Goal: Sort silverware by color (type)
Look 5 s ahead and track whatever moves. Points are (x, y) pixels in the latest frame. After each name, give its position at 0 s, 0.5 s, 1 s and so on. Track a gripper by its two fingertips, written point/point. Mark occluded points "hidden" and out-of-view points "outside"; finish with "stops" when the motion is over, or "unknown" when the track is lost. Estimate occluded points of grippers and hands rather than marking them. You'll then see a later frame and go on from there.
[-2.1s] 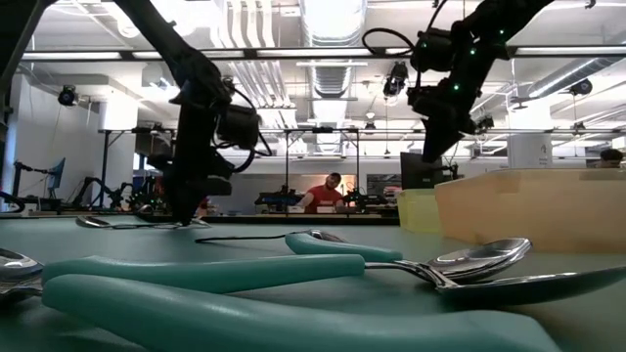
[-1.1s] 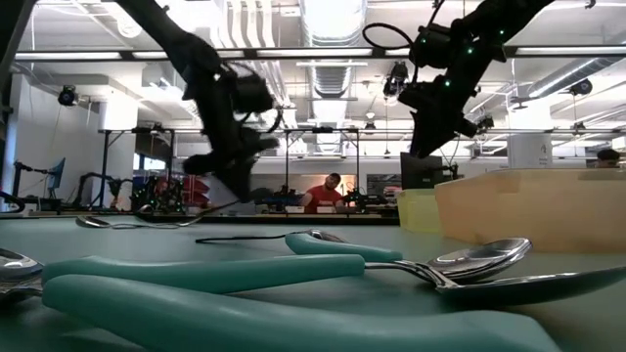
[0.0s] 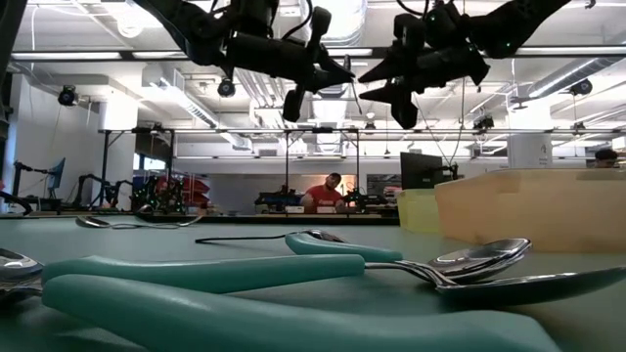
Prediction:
silver metal spoon: (352, 82) (357, 76) (359, 74) (369, 88) (398, 131) hidden hidden hidden hidden hidden hidden
silver metal spoon: (162, 225) (162, 225) (162, 225) (162, 225) (162, 225) (162, 225) (162, 225) (162, 225) (165, 225) (168, 225) (263, 183)
robot's left gripper: (352, 76)/(352, 76) (355, 65)/(355, 65) (361, 63)/(361, 63) (359, 79)/(361, 74) (350, 106)/(354, 99) (235, 191)/(242, 190) (182, 188)/(187, 191) (152, 207)/(157, 211) (158, 227)/(165, 229) (163, 234)/(164, 234) (281, 174)/(281, 174)
robot's right gripper: (360, 81)/(361, 94) (357, 75)/(358, 87) (356, 75)/(356, 79) (361, 88)/(361, 88) (447, 177)/(447, 177) (465, 184)/(465, 184) (463, 183)/(464, 184) (464, 182)/(471, 187) (460, 182)/(466, 186) (447, 179)/(453, 182) (434, 174)/(440, 177)

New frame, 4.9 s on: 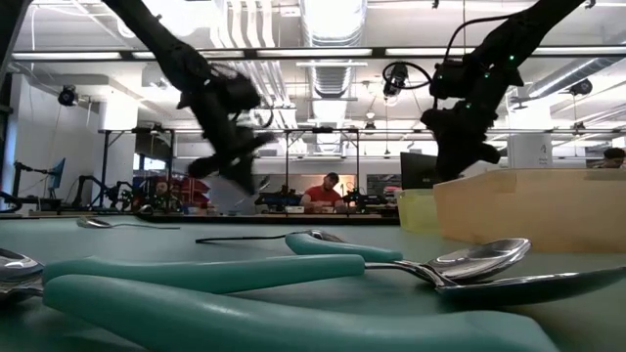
silver metal spoon: (248, 195) (319, 135) (326, 124) (326, 127) (327, 127) (353, 150) (388, 204) (367, 226) stops
robot's left gripper: (251, 195)/(252, 195) (320, 137)/(320, 137) (326, 124)/(326, 124) (326, 128)/(326, 128) (324, 131)/(324, 131) (337, 127)/(340, 123) (263, 178)/(267, 176) (218, 185)/(222, 185) (213, 186)/(217, 186) (214, 173)/(217, 173) (190, 161)/(193, 161)
robot's right gripper: (438, 175)/(444, 179) (377, 131)/(381, 140) (342, 125)/(347, 141) (324, 125)/(329, 140) (322, 143)/(323, 144) (344, 152)/(345, 152) (429, 169)/(429, 169) (416, 170)/(416, 170) (367, 187)/(371, 192) (361, 211)/(369, 214) (353, 227)/(361, 227)

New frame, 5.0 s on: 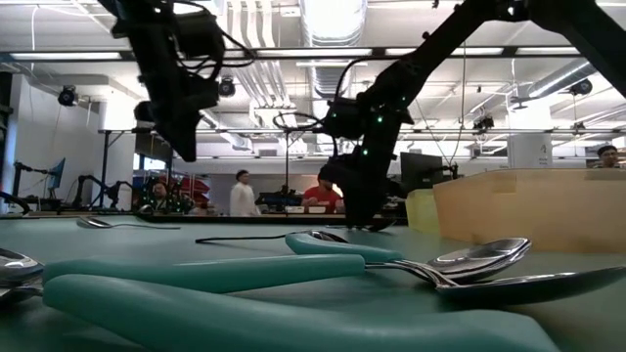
silver metal spoon: (367, 226) (367, 218) (386, 179) (457, 151) hidden hidden hidden hidden hidden hidden hidden
silver metal spoon: (123, 224) (123, 224) (123, 224) (123, 224) (123, 224) (123, 224) (124, 224) (125, 224) (132, 223) (164, 216) (200, 205)
robot's left gripper: (190, 161)/(193, 161) (162, 164)/(166, 163) (177, 132)/(181, 130) (177, 127)/(182, 125) (167, 142)/(170, 141) (139, 190)/(142, 192) (131, 220)/(134, 222) (136, 226)/(138, 228) (134, 229)/(135, 231) (140, 231)/(140, 231) (233, 196)/(233, 196)
robot's right gripper: (353, 227)/(361, 227) (359, 231)/(360, 231) (374, 174)/(374, 174) (464, 164)/(464, 164) (493, 193)/(497, 193) (461, 173)/(470, 171) (458, 170)/(466, 169) (456, 170)/(464, 169) (452, 170)/(460, 169) (448, 169)/(455, 169) (444, 171)/(451, 171)

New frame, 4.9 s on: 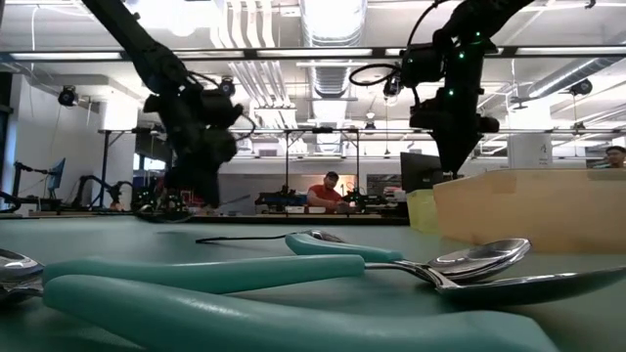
silver metal spoon: (190, 210) (240, 184) (290, 157) (322, 139) (328, 133) (333, 128) (355, 182) (375, 220) (379, 226) stops
robot's left gripper: (214, 207)/(214, 207) (279, 149)/(279, 149) (313, 125)/(313, 125) (339, 124)/(339, 124) (345, 117)/(345, 117) (345, 117)/(345, 117) (344, 110)/(344, 110) (337, 109)/(337, 109) (307, 123)/(307, 123) (258, 134)/(258, 134) (214, 125)/(214, 125)
robot's right gripper: (448, 169)/(455, 169) (367, 145)/(375, 154) (342, 104)/(351, 120) (343, 107)/(352, 122) (346, 111)/(353, 122) (348, 116)/(349, 116) (368, 133)/(368, 133) (417, 122)/(418, 122) (401, 130)/(404, 133) (373, 158)/(372, 159) (383, 196)/(380, 196)

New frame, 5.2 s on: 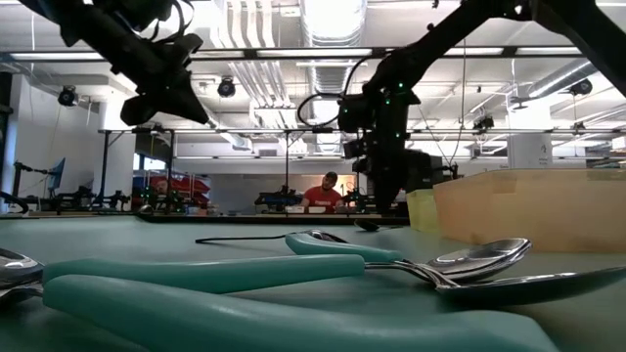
yellow plastic bin: (450, 211) (450, 211) (450, 211) (449, 211) (449, 211) (449, 211) (444, 209) (438, 208) (443, 210) (456, 211) (456, 211)
robot's right gripper: (386, 206)/(382, 206) (384, 218)/(380, 217) (389, 220)/(385, 219) (384, 224)/(376, 222) (371, 218)/(364, 215) (379, 222)/(370, 220) (381, 231)/(372, 229) (374, 228)/(366, 226) (390, 212)/(382, 210) (408, 208)/(401, 208) (370, 206)/(364, 205)

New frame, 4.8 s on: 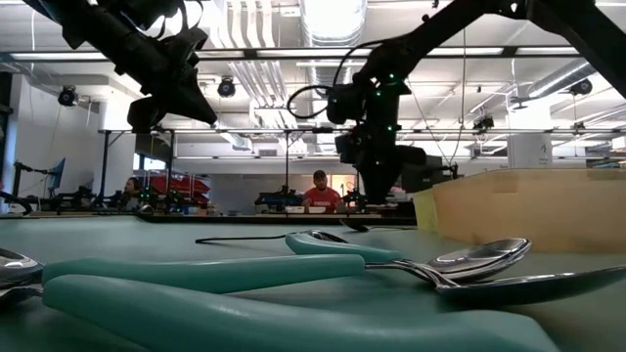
silver metal spoon: (375, 226) (375, 226) (376, 226) (339, 227) (332, 227) (335, 228) (341, 228) (343, 228) (344, 227) (344, 226) (374, 189)
robot's right gripper: (380, 200)/(373, 199) (370, 218)/(364, 216) (374, 237)/(367, 236) (334, 230)/(327, 228) (327, 229)/(321, 227) (327, 241)/(327, 241) (328, 211)/(328, 211) (337, 224)/(336, 225) (356, 237)/(353, 237) (363, 250)/(363, 250) (375, 181)/(375, 181)

